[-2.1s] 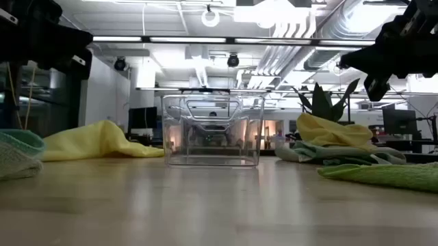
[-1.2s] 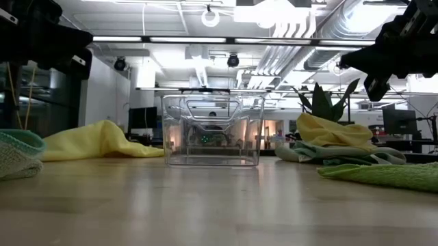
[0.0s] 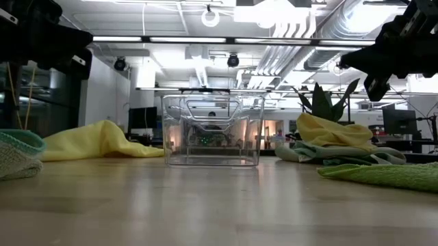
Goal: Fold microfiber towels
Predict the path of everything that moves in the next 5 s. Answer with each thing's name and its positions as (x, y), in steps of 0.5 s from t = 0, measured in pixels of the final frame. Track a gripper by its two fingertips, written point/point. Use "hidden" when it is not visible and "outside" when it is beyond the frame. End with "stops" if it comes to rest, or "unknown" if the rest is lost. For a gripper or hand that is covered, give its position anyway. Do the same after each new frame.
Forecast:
yellow microfiber towel: (333, 133) (333, 133) (333, 133) (333, 133) (333, 133) (335, 133) (330, 128) (323, 121) (316, 113) stops
robot's left gripper: (88, 23)/(88, 23) (88, 24)/(88, 23) (89, 5)/(88, 4) (120, 1)/(120, 1) (169, 2)/(169, 2) outside outside outside (168, 16)/(168, 16) (213, 92)/(213, 92) (213, 101)/(213, 101)
robot's right gripper: (341, 60)/(341, 60) (337, 54)/(337, 54) (343, 26)/(343, 26) (317, 36)/(317, 37) (346, 118)/(354, 120) (352, 153)/(361, 150) (345, 137)/(346, 136) (311, 78)/(311, 78) (305, 56)/(305, 56) stops

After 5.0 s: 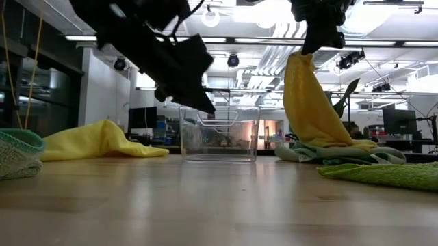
yellow microfiber towel: (315, 113) (308, 110) (286, 113) (253, 112) (242, 109) (240, 109) (231, 113) (210, 131) (198, 149) (207, 153) (215, 144)
robot's left gripper: (213, 101)/(213, 101) (220, 51)/(220, 51) (215, 14)/(215, 10) (217, 8)/(213, 6) outside (221, 1)/(221, 2) (215, 0)/(215, 0) (161, 28)/(161, 28) (119, 90)/(119, 90) (130, 91)/(130, 91) (129, 86)/(129, 86)
robot's right gripper: (304, 56)/(304, 56) (289, 35)/(289, 35) (254, 21)/(254, 21) (236, 17)/(236, 17) (226, 15)/(226, 15) (227, 13)/(227, 13) (228, 11)/(229, 15) (274, 57)/(276, 72) (263, 105)/(264, 114) (236, 148)/(241, 151) (231, 161)/(233, 162)

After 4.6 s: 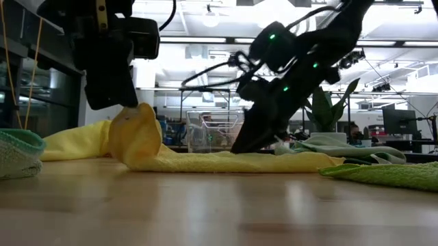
yellow microfiber towel: (209, 154) (217, 142) (236, 103) (258, 53) (264, 27) (233, 24) (216, 79) (209, 100) (214, 98) (228, 115) (260, 150)
robot's left gripper: (130, 90)/(130, 90) (129, 75)/(129, 75) (156, 24)/(156, 24) outside (135, 10)/(135, 10) outside outside (147, 0)/(147, 0) (135, 3)/(135, 3) (97, 55)/(97, 55) (71, 96)/(71, 96)
robot's right gripper: (230, 155)/(236, 157) (230, 151)/(231, 151) (251, 55)/(251, 55) outside outside outside (279, 17)/(279, 17) (264, 36)/(264, 36) (267, 24)/(267, 24) (296, 72)/(296, 72) (336, 112)/(336, 112)

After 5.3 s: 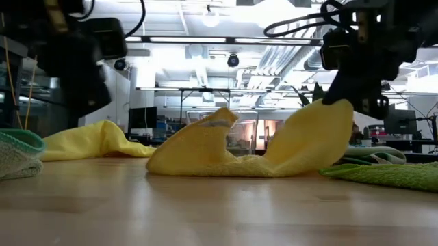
yellow microfiber towel: (255, 148) (253, 148) (253, 148) (244, 147) (235, 145) (225, 147) (225, 147) (232, 148) (237, 154) (237, 158) (237, 160)
robot's left gripper: (110, 82)/(110, 82) (174, 76)/(168, 61) (225, 113)/(222, 102) (219, 116)/(219, 116) (150, 127)/(150, 127) (126, 109)/(126, 109) (157, 98)/(157, 98) (171, 107)/(171, 107) (171, 135)/(172, 135) (170, 138)/(173, 138) (169, 100)/(173, 95)
robot's right gripper: (323, 105)/(323, 105) (318, 107)/(318, 107) (318, 107)/(318, 107) (318, 106)/(318, 106) (314, 107)/(314, 107) (305, 141)/(305, 141) (294, 116)/(294, 116) (299, 127)/(299, 127) (302, 144)/(302, 144) (301, 146)/(303, 146) (291, 117)/(307, 126)

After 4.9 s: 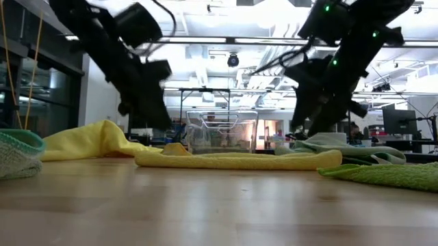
yellow microfiber towel: (237, 160) (237, 160) (237, 160) (237, 160) (237, 160) (237, 161) (237, 160) (237, 156) (236, 153) (235, 152) (229, 156)
robot's left gripper: (165, 116)/(170, 113) (168, 88)/(169, 78) (149, 143)/(137, 147) (164, 128)/(154, 134) (158, 132)/(148, 140) (154, 149)/(144, 157) (135, 155)/(134, 155) (135, 101)/(135, 101) (148, 125)/(148, 125) (145, 141)/(145, 141) (145, 141)/(146, 140)
robot's right gripper: (291, 127)/(307, 133) (314, 118)/(323, 131) (315, 131)/(309, 136) (330, 134)/(312, 136) (332, 167)/(314, 161) (331, 173)/(321, 170) (325, 160)/(325, 160) (330, 122)/(330, 122) (305, 132)/(305, 132) (306, 140)/(306, 140) (299, 137)/(307, 144)

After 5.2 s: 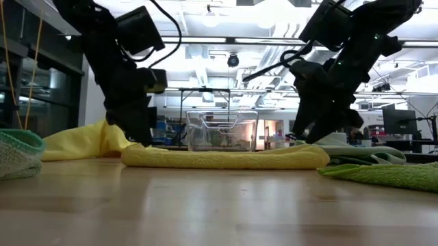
yellow microfiber towel: (225, 158) (225, 158) (225, 158) (223, 159) (225, 159) (270, 155) (302, 149) (300, 142) (279, 144) (256, 148) (252, 149)
robot's left gripper: (145, 133)/(147, 131) (161, 83)/(163, 73) (152, 120)/(154, 114) (140, 149)/(142, 147) (141, 153)/(144, 151) (180, 114)/(182, 108) (182, 122)/(182, 122) (207, 153)/(207, 153) (215, 148)/(215, 148) stops
robot's right gripper: (294, 133)/(306, 143) (306, 120)/(319, 135) (306, 143)/(326, 160) (302, 151)/(322, 169) (291, 149)/(309, 166) (325, 145)/(326, 145) (358, 126)/(358, 126) (334, 111)/(334, 111) (279, 109)/(279, 109) (236, 130)/(236, 130) (228, 133)/(233, 138)

